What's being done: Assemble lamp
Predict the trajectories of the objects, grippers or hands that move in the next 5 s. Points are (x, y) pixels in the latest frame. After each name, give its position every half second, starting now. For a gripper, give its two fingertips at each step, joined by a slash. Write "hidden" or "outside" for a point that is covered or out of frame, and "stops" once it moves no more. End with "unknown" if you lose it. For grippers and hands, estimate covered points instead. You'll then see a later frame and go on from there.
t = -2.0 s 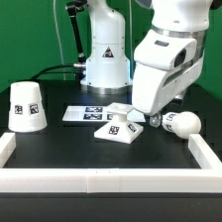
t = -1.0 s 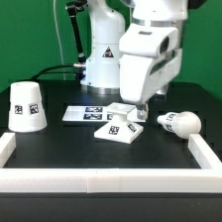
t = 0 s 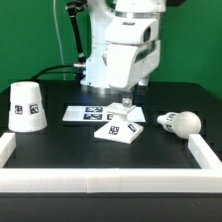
gripper: (130, 105)/(141, 95) (118, 100)/(128, 90) (108, 106)/(120, 96) (109, 108)/(121, 98) (111, 115)/(122, 104) (112, 114)/(122, 105) (116, 109)/(118, 107) (115, 107)/(116, 107) (116, 107)/(116, 107) (114, 105)/(116, 103) (108, 105)/(118, 96)

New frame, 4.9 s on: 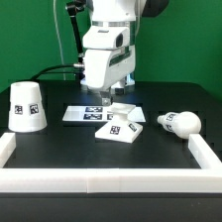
white lamp base: (120, 125) (120, 125) (120, 125) (119, 125) (119, 125) (120, 126) (125, 134) (126, 137) (144, 139) (151, 140) (163, 147)
gripper: (108, 104)/(118, 97) (109, 107)/(120, 99) (109, 113)/(120, 104) (112, 115)/(122, 107) (113, 114)/(121, 107) (113, 114)/(121, 107) (119, 123)/(129, 116) (116, 124)/(131, 117) (127, 125)/(150, 120) (135, 126)/(162, 123) (149, 132)/(177, 129)

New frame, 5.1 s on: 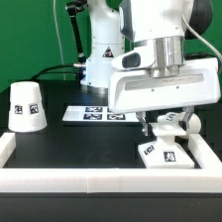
white lamp base: (166, 149) (176, 157) (179, 159) (181, 160) stops
gripper: (151, 134)/(179, 131) (160, 142)/(190, 138) (164, 146)/(195, 142) (166, 141)/(205, 136) (157, 124)/(194, 119) (167, 100)/(200, 96) (167, 101)/(196, 97) (175, 104)/(197, 99) (170, 108)/(191, 102) (179, 109)/(197, 103) (182, 110)/(201, 101)

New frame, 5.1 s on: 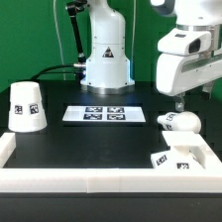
white light bulb: (181, 124) (181, 124) (181, 124) (181, 124) (181, 124) (181, 124) (181, 124) (179, 117) (176, 111) (172, 101) (164, 86)
gripper: (184, 109)/(204, 101) (178, 110)/(197, 101) (177, 110)/(197, 100) (167, 112)/(189, 103) (166, 115)/(188, 105) (173, 122)/(195, 112) (174, 132)/(195, 121) (174, 134)/(191, 125) (172, 134)/(190, 124) (164, 108)/(183, 99) (154, 93)/(174, 85)

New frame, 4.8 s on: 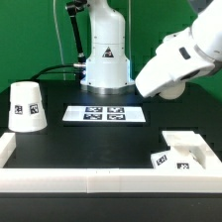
white light bulb: (165, 85) (162, 89) (145, 66) (142, 72) (135, 78) (127, 81) (146, 77) (175, 80) (171, 84) (171, 87) (175, 87)
gripper: (156, 94)/(176, 86) (153, 99)/(173, 90) (132, 72)/(155, 65) (130, 79)/(154, 72) (123, 83)/(147, 79) (112, 83)/(138, 81) (121, 81)/(149, 77) (157, 84)/(186, 77) (154, 87)/(185, 81) (158, 89)/(189, 82) (158, 89)/(191, 85)

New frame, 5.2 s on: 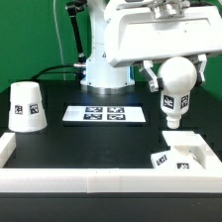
white light bulb: (177, 88) (175, 90) (178, 93) (185, 95) (185, 99) (180, 102) (180, 107) (179, 108) (176, 109) (175, 109) (180, 109)
gripper: (161, 89)/(193, 85) (160, 90)/(192, 87) (164, 92)/(197, 89) (171, 96)/(203, 92) (168, 99)/(200, 96) (164, 102)/(196, 99) (165, 108)/(196, 104) (161, 109)/(199, 104) (160, 105)/(199, 100) (157, 92)/(196, 88) (163, 99)/(200, 89)

